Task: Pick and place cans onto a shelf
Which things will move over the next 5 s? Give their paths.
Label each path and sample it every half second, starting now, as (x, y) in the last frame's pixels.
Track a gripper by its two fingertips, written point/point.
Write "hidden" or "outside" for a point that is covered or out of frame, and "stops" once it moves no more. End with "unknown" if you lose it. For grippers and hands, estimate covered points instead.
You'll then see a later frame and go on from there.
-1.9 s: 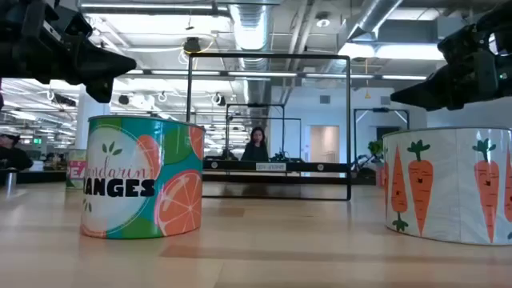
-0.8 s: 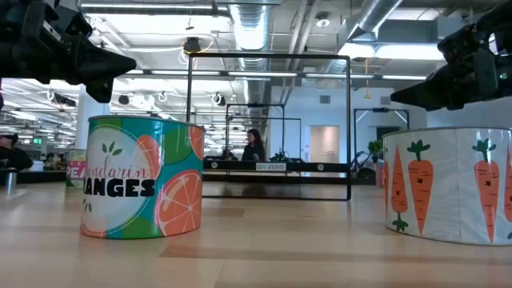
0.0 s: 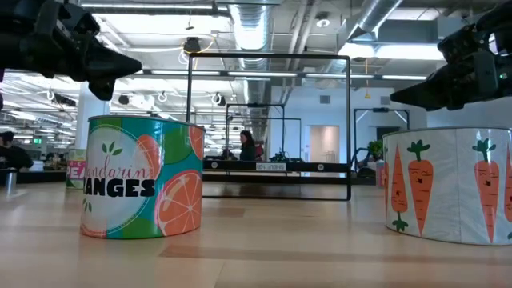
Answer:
tall yellow can: hidden hidden hidden hidden hidden (210, 130) (231, 129) (256, 131) (281, 139) (290, 143) (288, 145)
robot's left gripper: (141, 68)/(141, 68) (159, 102)/(159, 102) (159, 126)/(162, 128) (151, 143)/(156, 146) (154, 146)/(154, 146) (204, 113)/(204, 113) (235, 105)/(235, 105) (258, 109)/(258, 109) (295, 115)/(295, 115) (295, 122)/(295, 122) (292, 123)/(292, 123)

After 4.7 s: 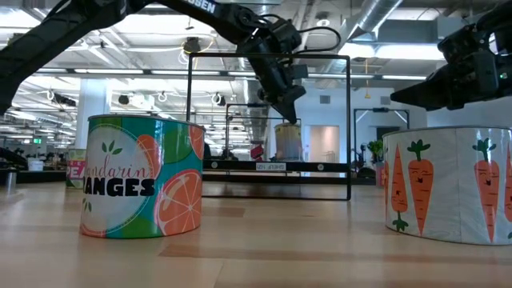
small pink can: (389, 175) (389, 175) (389, 175) (389, 175) (389, 175) (389, 175) (389, 175) (389, 175) (389, 175) (389, 175) (378, 168)
robot's left gripper: (294, 122)/(294, 122) (292, 124)/(292, 124) (292, 124)/(293, 125) (303, 80)/(304, 80) (288, 73)/(288, 73) (223, 59)/(223, 59) (186, 61)/(186, 61) (185, 59)/(185, 59) (185, 74)/(185, 74) (184, 83)/(184, 83) (183, 78)/(183, 78)
robot's right gripper: (393, 100)/(392, 100) (393, 100)/(392, 100) (393, 100)/(392, 100) (393, 100)/(392, 100) (393, 100)/(392, 100) (393, 100)/(392, 100) (389, 67)/(388, 68) (377, 93)/(378, 93) (379, 131)/(382, 132) (373, 159)/(383, 158) (368, 165)/(370, 164)

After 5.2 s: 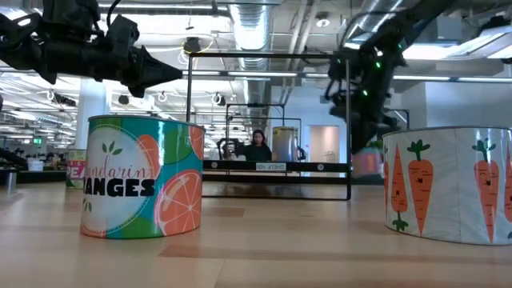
small pink can: (367, 162) (302, 127) (290, 150) stops
robot's left gripper: (182, 75)/(182, 75) (182, 78)/(182, 78) (182, 79)/(182, 79) (182, 81)/(182, 81) (181, 82)/(181, 82) (181, 82)/(181, 82) (178, 80)/(178, 80) (153, 101)/(153, 101) (113, 113)/(106, 108) (84, 62)/(48, 46) (116, 81)/(62, 78)
robot's right gripper: (350, 150)/(351, 150) (290, 113)/(290, 113) (279, 136)/(280, 136) (280, 137)/(282, 137) (278, 118)/(283, 119) (295, 55)/(295, 56) (303, 23)/(303, 23) (354, 19)/(354, 19) (372, 26)/(372, 27) (370, 40)/(369, 41) (378, 24)/(377, 25)

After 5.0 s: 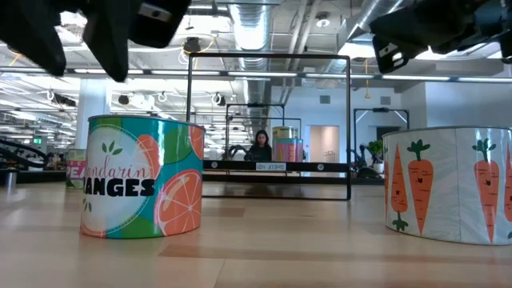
mandarin oranges can: (143, 177) (148, 177) (211, 113) (274, 50) (292, 114) (295, 141) (293, 147) stops
robot's left gripper: (116, 81)/(62, 78) (106, 129)/(101, 130) (153, 35)/(153, 35) outside (291, 101)/(291, 101) (292, 130)/(292, 130) (291, 132)/(291, 132) (293, 131)/(293, 132) (294, 75)/(294, 74) (249, 68)/(249, 68) (213, 87)/(213, 87)
robot's right gripper: (378, 24)/(377, 25) (399, 7)/(398, 8) (408, 1)/(407, 2) (400, 14)/(398, 15) (362, 49)/(362, 49) (359, 51)/(359, 51) (359, 46)/(358, 47) (359, 46)/(358, 47) (365, 28)/(363, 29) (380, 63)/(378, 64) (418, 130)/(420, 131)

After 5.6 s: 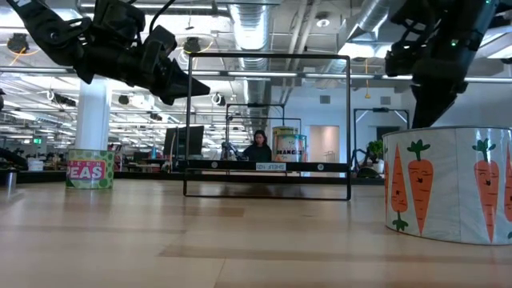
tall red and yellow can: hidden hidden (319, 122) (302, 131) (290, 128) (295, 131) (300, 133) (302, 134) (302, 134) (297, 134) (294, 134)
robot's left gripper: (210, 91)/(210, 91) (209, 91)/(209, 91) (209, 93)/(209, 93) (209, 94)/(209, 94) (195, 88)/(195, 88) (193, 93)/(193, 93) (192, 96)/(192, 96) (192, 97)/(192, 97) (192, 100)/(192, 100) stops
robot's right gripper: (416, 138)/(417, 139) (372, 90)/(372, 91) (313, 92)/(313, 92) (297, 100)/(297, 100) (289, 96)/(289, 96) (293, 99)/(293, 99) (296, 101)/(297, 102) (303, 95)/(303, 96) (331, 115)/(331, 116) (319, 118)/(319, 118) (323, 96)/(323, 96)

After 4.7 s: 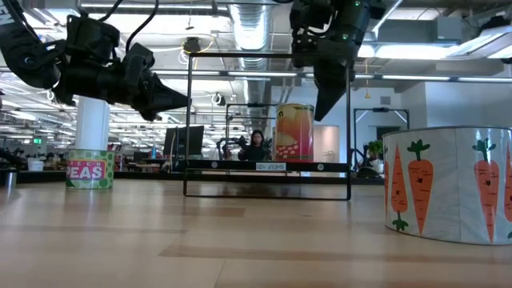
green peas can: (90, 169) (90, 169) (90, 169) (90, 169) (90, 169) (90, 169) (90, 169) (93, 166) (117, 152) (201, 120) (239, 137)
robot's left gripper: (191, 103)/(191, 103) (189, 99)/(189, 99) (206, 88)/(206, 88) (191, 82)/(190, 82) (166, 91)/(166, 91) (133, 97)/(133, 97) (95, 124)/(92, 125) (83, 155)/(79, 157) (120, 134)/(120, 134) (199, 108)/(199, 108) (242, 128)/(242, 128)
robot's right gripper: (319, 118)/(319, 118) (331, 104)/(331, 104) (350, 99)/(350, 99) (362, 103)/(362, 103) (364, 99)/(364, 99) (364, 99)/(364, 99) (363, 106)/(363, 106) stops

